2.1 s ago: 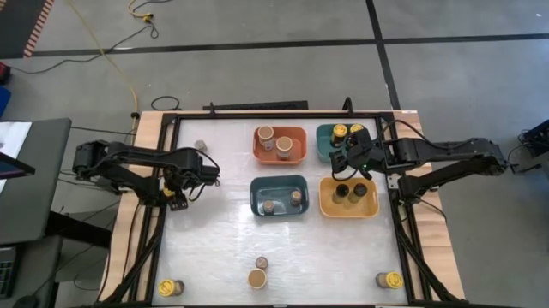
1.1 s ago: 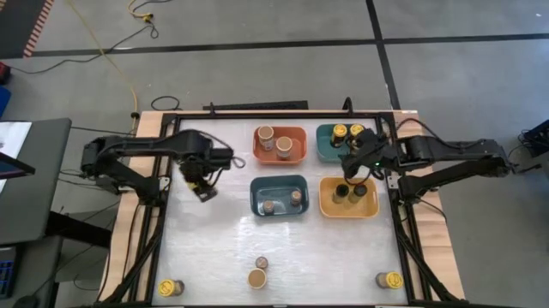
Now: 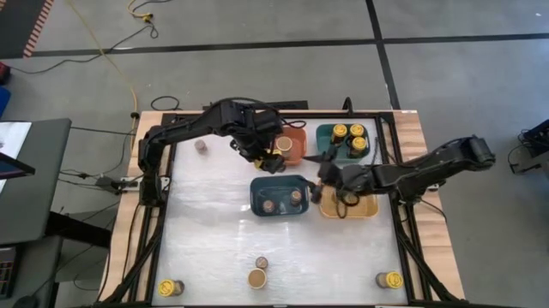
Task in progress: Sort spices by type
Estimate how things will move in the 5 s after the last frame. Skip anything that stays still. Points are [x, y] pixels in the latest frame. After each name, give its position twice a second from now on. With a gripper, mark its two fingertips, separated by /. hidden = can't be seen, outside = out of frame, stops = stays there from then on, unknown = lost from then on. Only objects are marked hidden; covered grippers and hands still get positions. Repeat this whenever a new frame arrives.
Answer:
yellow-lidded spice jar: [277, 162] [280, 164] [280, 167] [280, 165] [280, 164] [281, 164] [286, 161] [276, 160] [262, 161] [261, 166] [262, 166]
robot's left gripper: [261, 163]/[271, 170] [264, 168]/[274, 175] [264, 170]/[274, 177] [267, 165]/[277, 174] [266, 156]/[279, 168] [247, 145]/[253, 163] [225, 134]/[232, 151] [242, 152]/[243, 167] [253, 159]/[251, 178] [269, 160]/[267, 180] [270, 164]/[269, 178]
robot's right gripper: [295, 177]/[302, 158] [274, 178]/[281, 160] [274, 176]/[279, 163] [274, 175]/[279, 162] [278, 173]/[283, 161] [287, 173]/[293, 161] [289, 176]/[297, 166] [266, 171]/[271, 160] [252, 181]/[253, 169] stops

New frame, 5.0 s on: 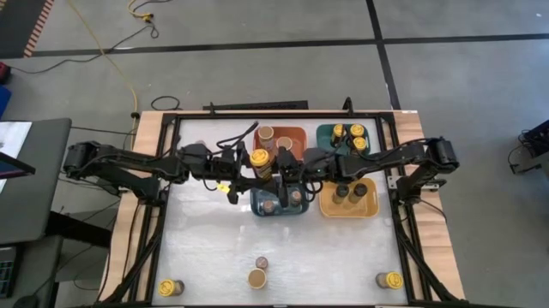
robot's left gripper: [270, 164]/[269, 178] [270, 164]/[269, 178] [270, 160]/[269, 173] [269, 153]/[269, 166] [269, 151]/[269, 166] [268, 153]/[269, 167] [267, 160]/[268, 174] [271, 165]/[271, 179] stops
robot's right gripper: [253, 185]/[254, 172] [253, 187]/[254, 173] [253, 180]/[255, 168] [253, 176]/[255, 164] [254, 180]/[256, 168] [265, 187]/[272, 176] [302, 186]/[308, 169] [300, 174]/[303, 154] [275, 169]/[277, 149] [269, 175]/[270, 155] [266, 174]/[267, 154]

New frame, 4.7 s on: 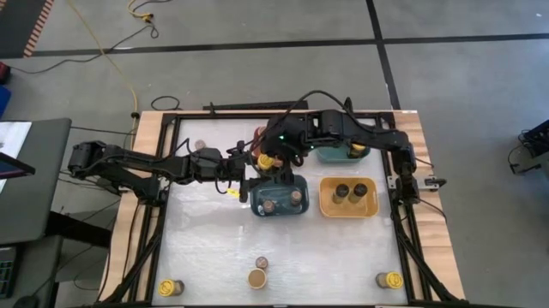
yellow-lidded spice jar: [266, 168] [266, 167] [266, 167] [267, 166] [268, 166] [273, 165] [293, 163] [322, 157] [340, 152] stops
robot's left gripper: [271, 162]/[272, 177] [271, 161]/[273, 175] [271, 160]/[273, 175] [271, 160]/[273, 175] [271, 160]/[273, 175] [266, 155]/[268, 175] [244, 143]/[248, 164] [239, 135]/[247, 154] [236, 127]/[246, 145] stops
robot's right gripper: [266, 174]/[267, 154] [263, 172]/[265, 154] [263, 172]/[264, 155] [264, 171]/[265, 156] [264, 172]/[265, 156] [271, 168]/[274, 153] [293, 167]/[297, 152] [319, 155]/[327, 145] [330, 149]/[340, 141] [332, 145]/[344, 139] [334, 146]/[345, 139]

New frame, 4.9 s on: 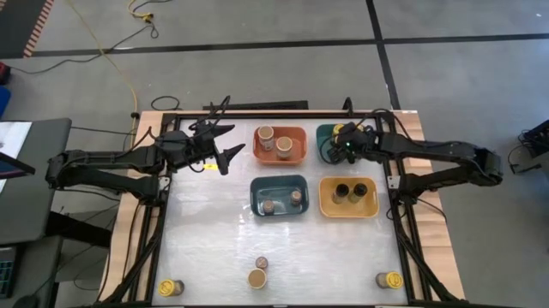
robot's left gripper: [236, 125]/[245, 142] [236, 125]/[245, 142] [236, 125]/[245, 142] [236, 125]/[245, 142] [236, 125]/[245, 142] [236, 126]/[245, 143] [233, 121]/[243, 135] [216, 110]/[230, 118] [220, 131]/[232, 142] [223, 160]/[234, 173] [226, 206]/[238, 217]
robot's right gripper: [333, 144]/[345, 138] [334, 148]/[346, 142] [335, 147]/[347, 142] [336, 149]/[348, 142] [336, 150]/[349, 142] [331, 148]/[346, 140] [341, 142]/[356, 135] [348, 145]/[363, 139] [349, 153]/[365, 149] [350, 173]/[366, 169] [348, 190]/[363, 181]

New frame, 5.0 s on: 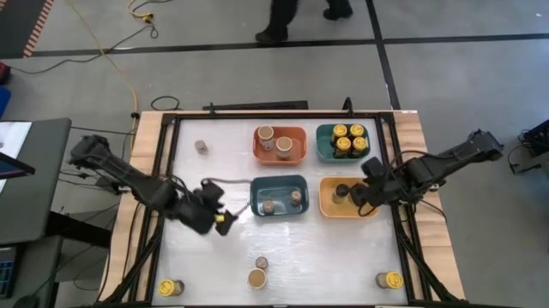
tan-lidded spice jar: [257, 277] [257, 277] hidden hidden hidden hidden hidden hidden hidden [265, 146] [264, 145]
robot's left gripper: [226, 206]/[238, 217] [222, 244]/[239, 253] [246, 264]/[262, 276] [251, 268]/[269, 279] [250, 274]/[267, 286] [252, 276]/[266, 286] [238, 260]/[251, 272] [245, 197]/[257, 209] [253, 156]/[263, 167] [253, 140]/[262, 151] [253, 139]/[262, 150]
robot's right gripper: [348, 190]/[363, 181] [352, 204]/[365, 192] [354, 208]/[366, 196] [354, 210]/[366, 197] [354, 210]/[366, 197] [354, 210]/[366, 197] [354, 210]/[366, 197] [353, 211]/[364, 199] [353, 211]/[364, 199] [350, 207]/[363, 195] [350, 207]/[363, 195]

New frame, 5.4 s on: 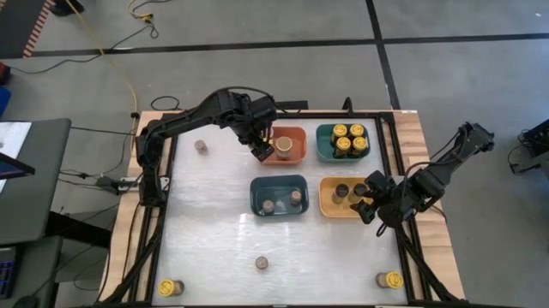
tan-lidded spice jar: [264, 145] [264, 145] [265, 147] [269, 147] [273, 146] [272, 147] [272, 148] [272, 148] [273, 148] stops
robot's left gripper: [253, 139]/[262, 150] [253, 139]/[262, 150] [254, 144]/[263, 155] [262, 143]/[271, 153] [267, 142]/[276, 151] [266, 141]/[275, 150] [265, 144]/[276, 151] [265, 147]/[276, 155] [268, 145]/[280, 153] [274, 142]/[285, 150] [273, 142]/[285, 150]

